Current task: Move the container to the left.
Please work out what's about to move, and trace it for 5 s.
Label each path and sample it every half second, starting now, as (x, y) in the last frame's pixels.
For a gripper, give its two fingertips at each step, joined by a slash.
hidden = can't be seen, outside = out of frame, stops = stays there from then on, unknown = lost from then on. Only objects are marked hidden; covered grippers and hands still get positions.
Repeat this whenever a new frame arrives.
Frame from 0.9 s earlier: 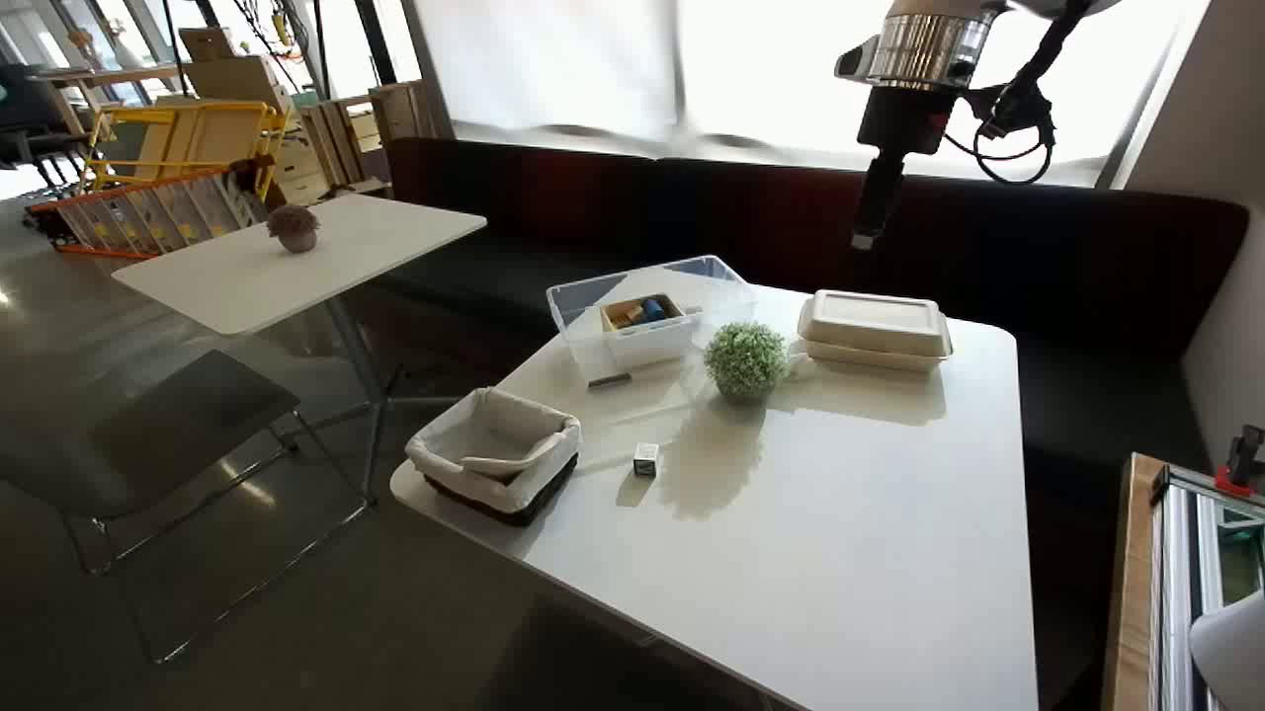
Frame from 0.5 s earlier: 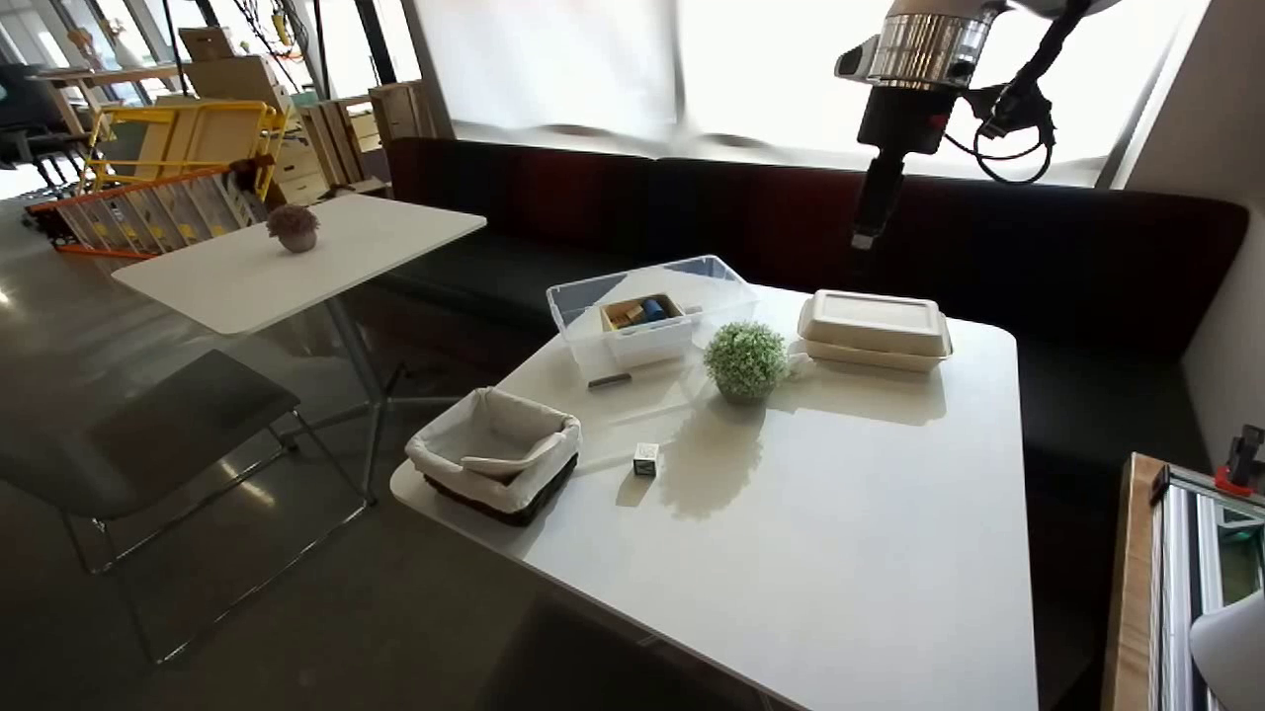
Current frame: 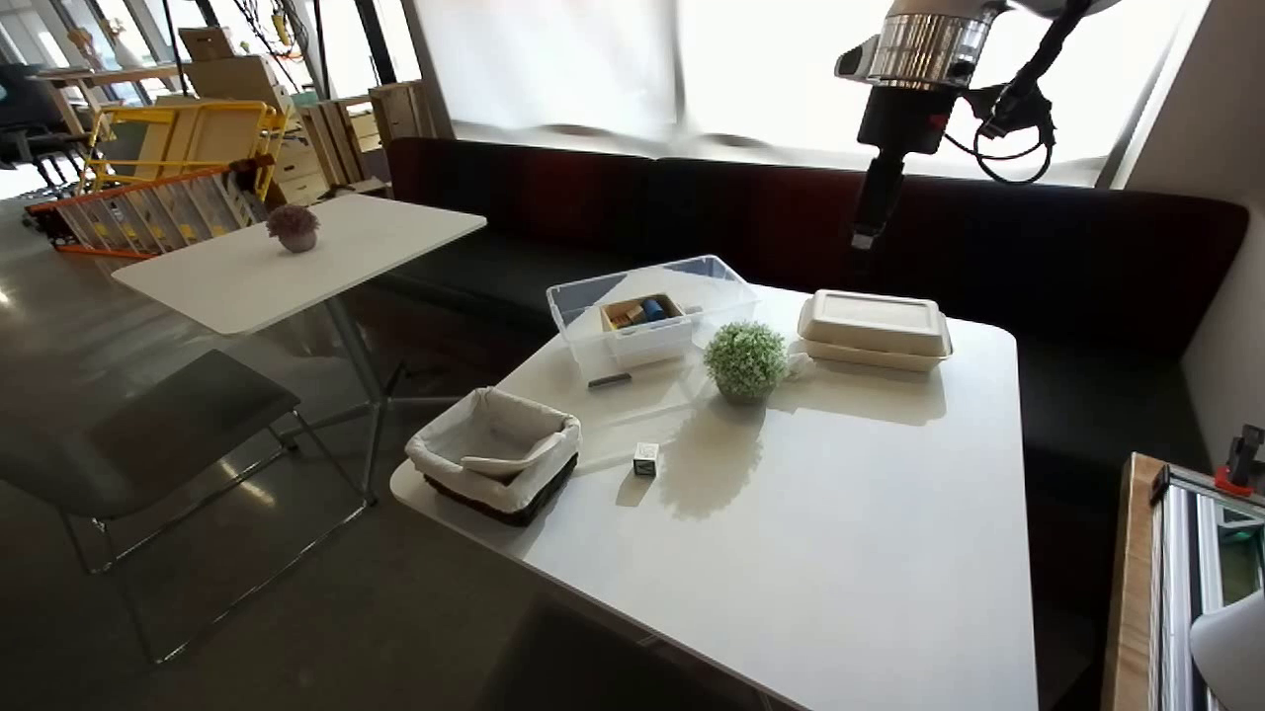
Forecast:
clear plastic container with toys: (650, 316) (650, 316) (650, 316) (650, 316) (650, 316) (650, 316) (650, 316) (651, 316) (656, 316) (669, 315) (683, 317)
small dark gray bar: (609, 381) (609, 381) (609, 381) (609, 381) (609, 381) (609, 381) (609, 381) (609, 381) (615, 379) (625, 378) (634, 379)
gripper: (860, 257)/(854, 272) (852, 260)/(842, 271) (793, 258)/(763, 263) (790, 239)/(752, 244) (784, 266)/(745, 270) (779, 265)/(739, 270) (752, 279)/(722, 285) (758, 273)/(728, 278) (755, 293)/(744, 295) (757, 299)/(753, 300) (785, 305)/(781, 306)

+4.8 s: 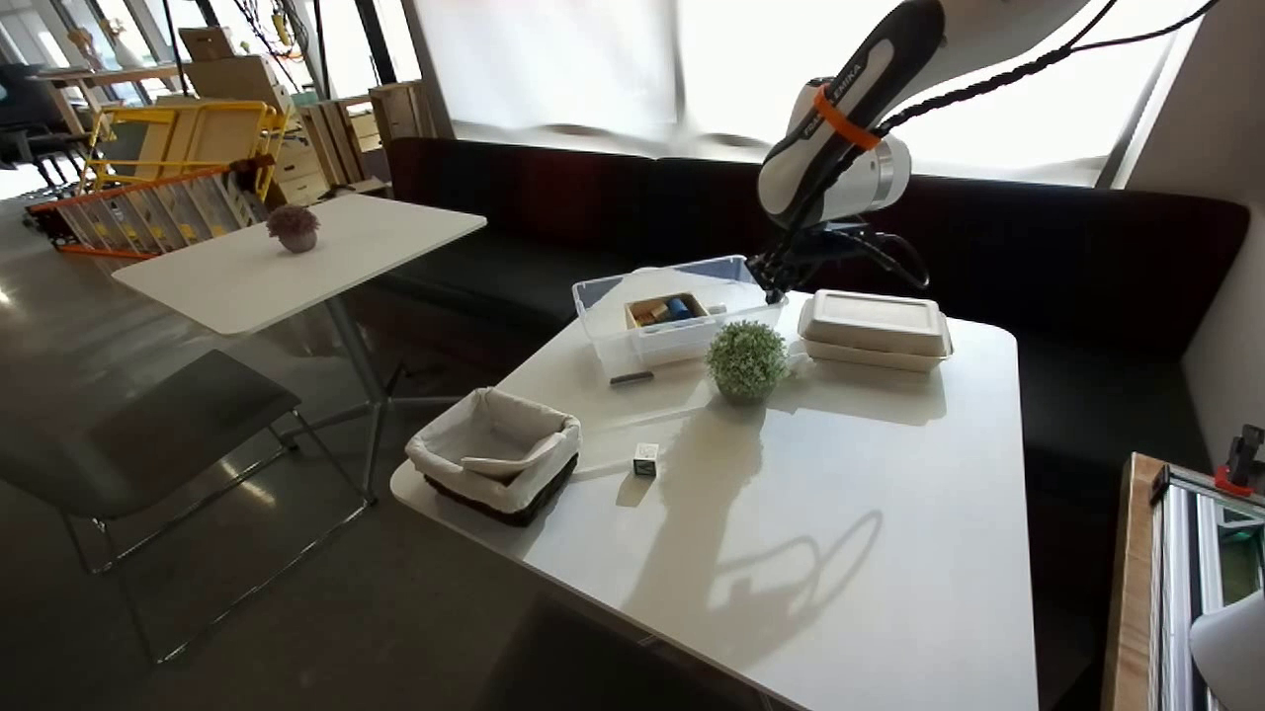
clear plastic container with toys: (676, 314) (694, 323) (711, 332) (719, 348) (727, 363) (734, 374) (740, 382) (747, 390) (742, 393) stops
small green potted plant: (745, 363) (755, 375) (764, 388) (773, 412) (782, 436) (787, 455) (790, 473) (792, 491) stops
small dark gray bar: (630, 377) (640, 383) (649, 390) (651, 409) (654, 427) (657, 437) (660, 442) (664, 448) (659, 450) stops
small white figurine: (795, 361) (799, 368) (805, 376) (824, 397) (843, 417) (856, 425) (866, 429) (877, 432) stops
gripper: (774, 303)/(770, 303) (799, 314)/(795, 315) (816, 334)/(811, 335) (823, 358)/(819, 359) (844, 379)/(839, 380) (849, 392)/(843, 392) (861, 408)/(855, 409) (877, 432)/(870, 432) (878, 440)/(868, 440) (870, 398)/(825, 399) (822, 275)/(764, 275)

